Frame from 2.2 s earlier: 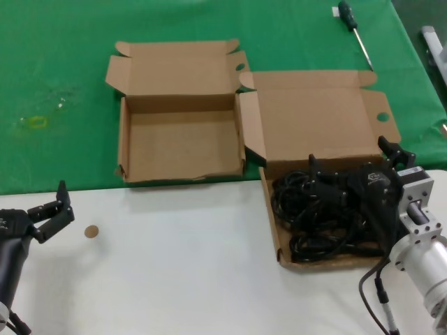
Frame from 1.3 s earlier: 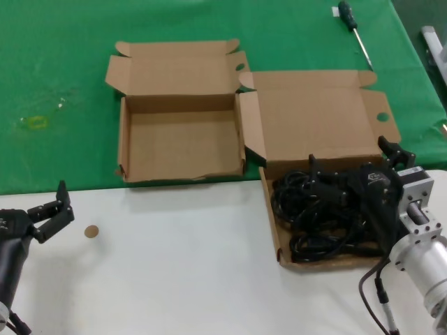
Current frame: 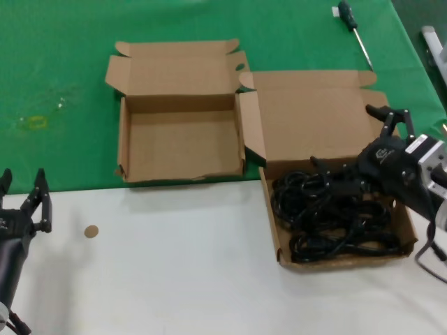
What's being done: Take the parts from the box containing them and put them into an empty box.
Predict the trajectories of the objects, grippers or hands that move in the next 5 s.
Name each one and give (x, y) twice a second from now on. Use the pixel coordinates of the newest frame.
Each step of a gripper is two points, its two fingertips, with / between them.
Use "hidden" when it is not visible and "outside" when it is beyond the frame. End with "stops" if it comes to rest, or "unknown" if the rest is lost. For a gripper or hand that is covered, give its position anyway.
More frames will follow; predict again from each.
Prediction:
bundled black power cord: (323, 193) (323, 193) (323, 193) (323, 193) (323, 193) (323, 192) (322, 191) (315, 170) (255, 127) (205, 120) (181, 123)
robot's left gripper: (7, 177)/(45, 174) (21, 174)/(33, 173) stops
robot's right gripper: (316, 159)/(369, 110) (327, 181)/(348, 109) (348, 205)/(341, 134) (354, 217)/(337, 150) (347, 213)/(331, 153) (342, 204)/(332, 162) (340, 197)/(334, 177) (334, 179)/(331, 166) (272, 131)/(271, 118) (209, 129)/(209, 116) (186, 133)/(185, 120)

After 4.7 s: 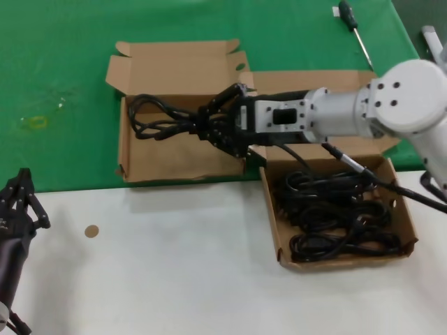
bundled black power cord: (187, 121) (177, 124) (180, 127) (181, 135) stops
robot's left gripper: (24, 173)/(30, 173) (24, 173)/(30, 173) (24, 173)/(30, 173) (24, 173)/(30, 173) (24, 173)/(30, 173) (24, 173)/(30, 173) (18, 174)/(36, 173) (5, 178)/(46, 175) outside/(58, 179) outside/(63, 181) outside/(63, 182)
robot's right gripper: (196, 131)/(196, 118) (184, 133)/(184, 121) (188, 132)/(188, 119) (187, 133)/(186, 112) (191, 135)/(191, 88) (194, 136)/(198, 73) (192, 142)/(209, 75) (201, 143)/(235, 83) (226, 143)/(275, 95) (264, 148)/(323, 114) (309, 157)/(375, 138)

